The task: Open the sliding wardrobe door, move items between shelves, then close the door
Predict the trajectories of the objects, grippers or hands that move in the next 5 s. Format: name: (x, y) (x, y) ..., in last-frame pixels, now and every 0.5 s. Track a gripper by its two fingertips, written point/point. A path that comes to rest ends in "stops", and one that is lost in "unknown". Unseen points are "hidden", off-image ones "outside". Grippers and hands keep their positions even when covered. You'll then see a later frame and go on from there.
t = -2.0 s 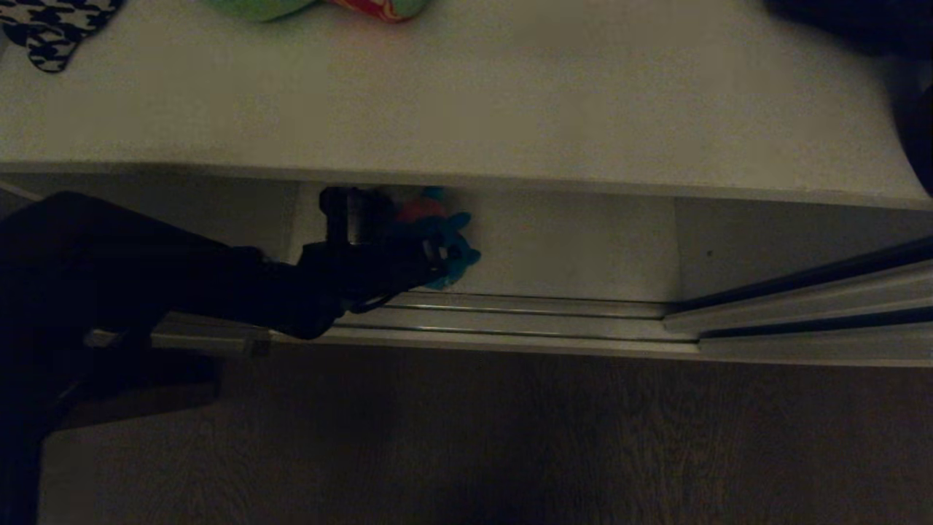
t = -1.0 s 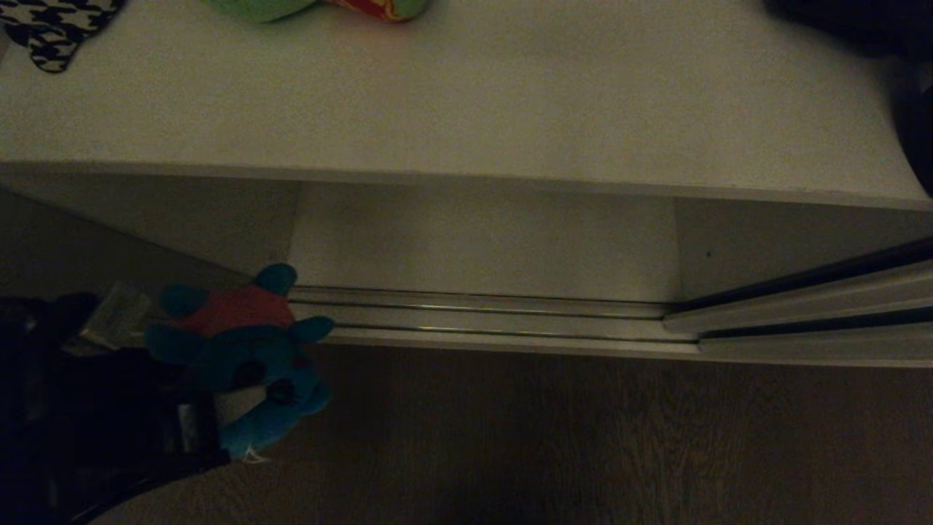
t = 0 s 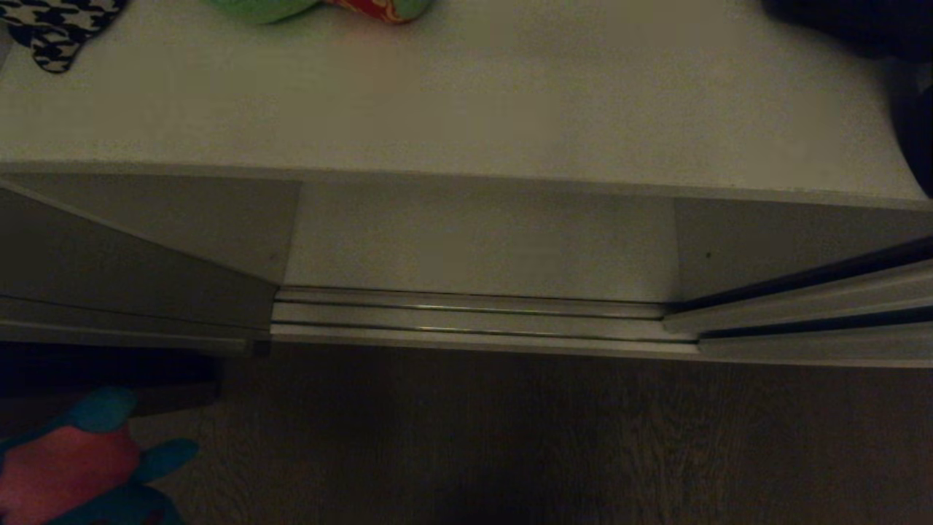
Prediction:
blue plush toy with pink shirt: (80, 474) (72, 484) (59, 484) (45, 484) (57, 484) stops
pale green sliding wardrobe door: (843, 346) (843, 346) (843, 346) (843, 346) (843, 340) (843, 311) (845, 250) (845, 237) (843, 248) (839, 249) (835, 247)

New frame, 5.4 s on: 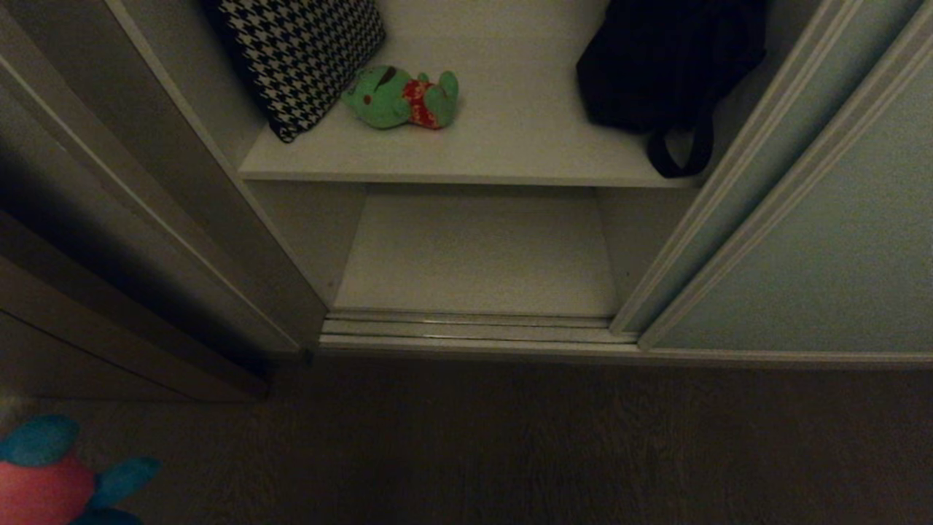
blue plush toy with pink shirt: (53, 484) (53, 484) (53, 484) (53, 484) (50, 484) (36, 449) (17, 401) (145, 103) (401, 76) (489, 133) (503, 157)
pale green sliding wardrobe door: (831, 245) (831, 245) (835, 287) (840, 355) (842, 398) (843, 407) stops
robot's left gripper: outside outside outside outside outside outside outside (169, 143)/(186, 147) (396, 109)/(412, 105) (486, 163)/(501, 159) (500, 187)/(514, 184)

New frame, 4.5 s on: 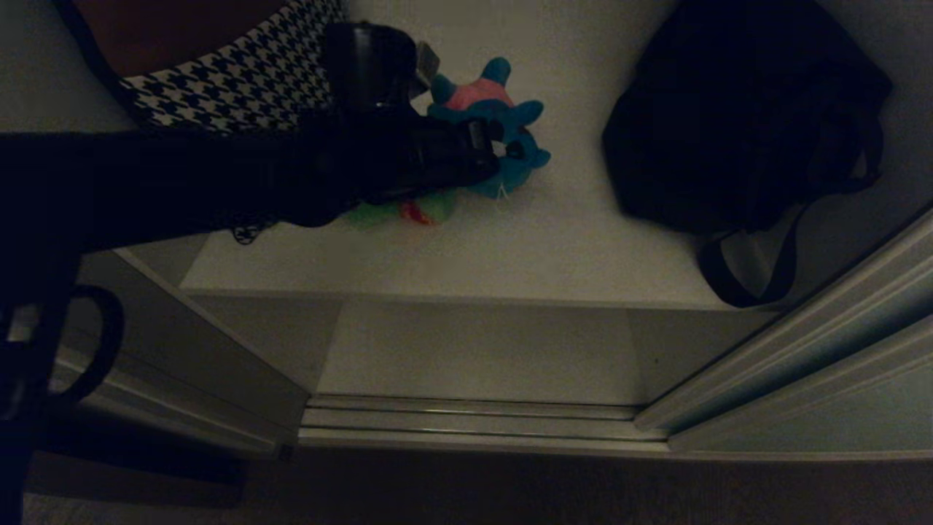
blue plush toy with pink shirt: (488, 131) (501, 156) (522, 163) (526, 167) (530, 172) stops
robot's left gripper: (484, 159)/(499, 155) (498, 186)/(512, 183) (517, 190)/(532, 187) (519, 186)/(536, 183) (504, 186)/(552, 178) (485, 155)/(548, 144) (473, 104)/(475, 104) (278, 166)/(279, 166) outside outside outside

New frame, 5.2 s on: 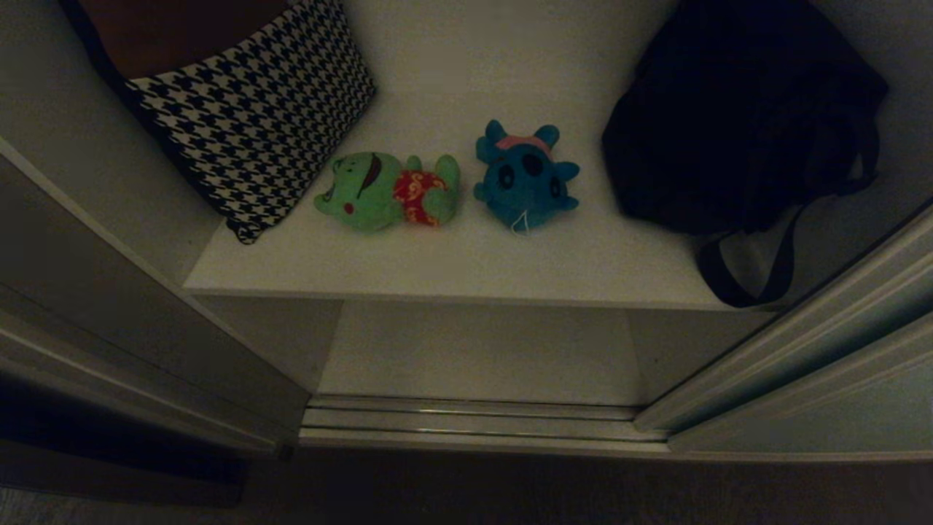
blue plush toy with pink shirt: (526, 175) (526, 176) (523, 184) (522, 188) (520, 175) (517, 154) (515, 143) stops
pale green sliding wardrobe door: (843, 407) (843, 407) (843, 403) (843, 400) (841, 371) (838, 328) (837, 305) stops

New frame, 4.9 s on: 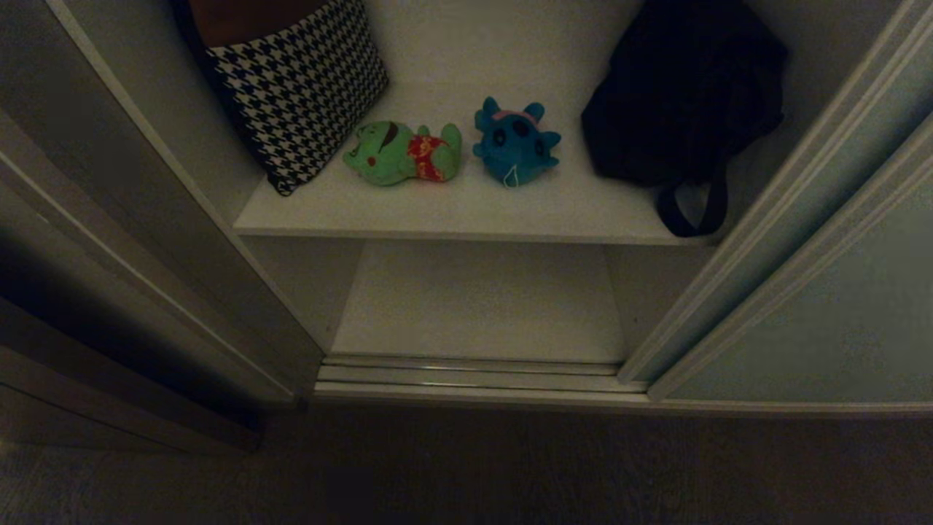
pale green sliding wardrobe door: (837, 305) (837, 305) (837, 305) (837, 305) (837, 305) (837, 305) (837, 305) (828, 286) (811, 245) (761, 216) (708, 199)
robot's right gripper: outside outside outside outside outside outside outside (905, 146)/(906, 147) (786, 142)/(787, 143) (785, 179)/(786, 180) (926, 185)/(926, 186)

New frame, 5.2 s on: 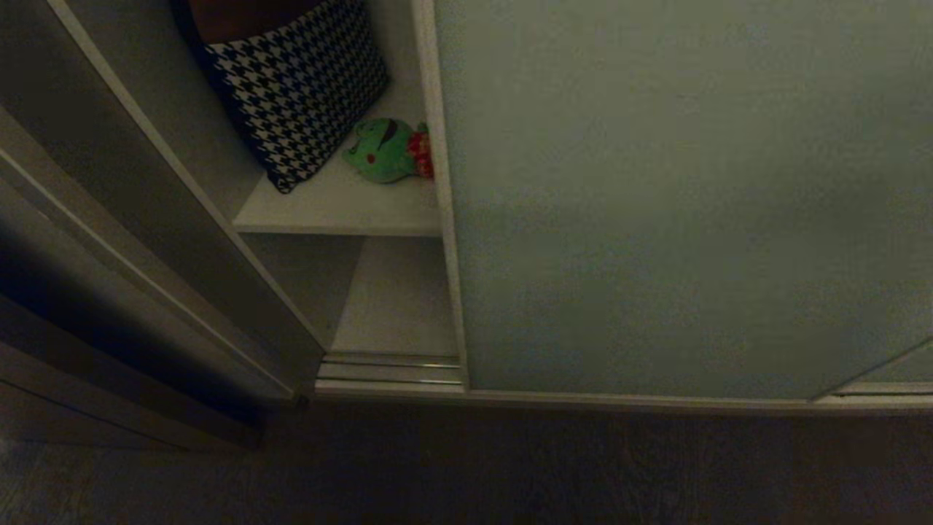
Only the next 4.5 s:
pale green sliding wardrobe door: (685, 195) (637, 187) (598, 182) (570, 178) (552, 175) (545, 175) (545, 175) (543, 174) (529, 172) (500, 170)

